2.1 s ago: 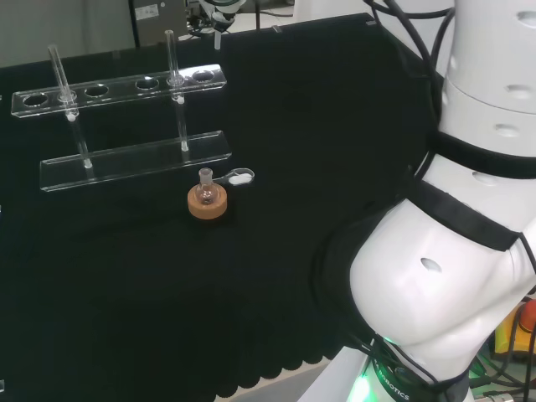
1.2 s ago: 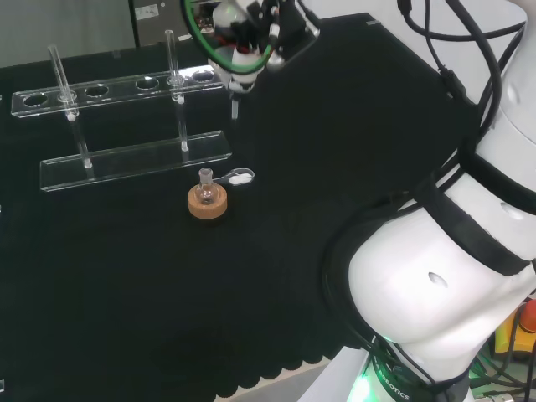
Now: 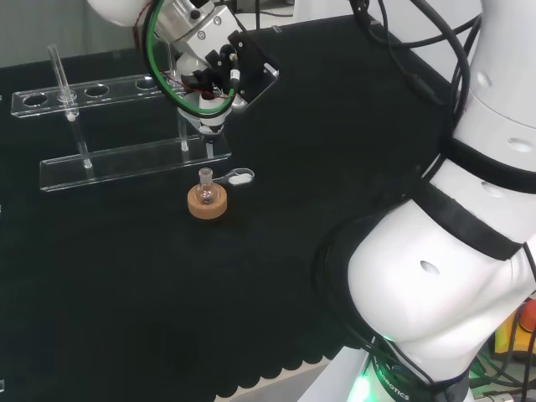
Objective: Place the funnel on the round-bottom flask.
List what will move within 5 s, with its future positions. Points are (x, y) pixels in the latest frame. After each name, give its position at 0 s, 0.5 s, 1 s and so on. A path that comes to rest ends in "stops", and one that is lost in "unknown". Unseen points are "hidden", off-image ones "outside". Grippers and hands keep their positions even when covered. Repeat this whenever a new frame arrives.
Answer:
translucent plastic funnel: (208, 132) (209, 139) (206, 142) (203, 143) (202, 146) (202, 148) (201, 150) (200, 151) stops
robot's hand: (211, 108) (212, 120) (209, 118) (205, 122) (202, 125) (204, 126) (204, 128) (203, 131) (206, 136) stops

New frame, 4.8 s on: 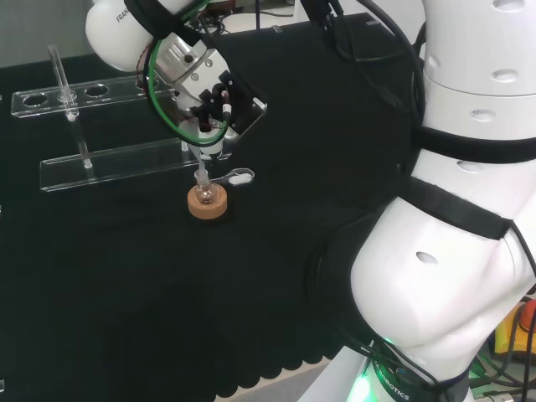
translucent plastic funnel: (195, 150) (197, 153) (197, 154) (198, 155) (193, 158) (190, 159) (189, 159) (199, 159) (203, 160) (205, 160) (208, 160)
robot's hand: (208, 132) (209, 136) (213, 136) (210, 137) (209, 139) (206, 144) (199, 140) (170, 147) (169, 154) (173, 158) (179, 159)

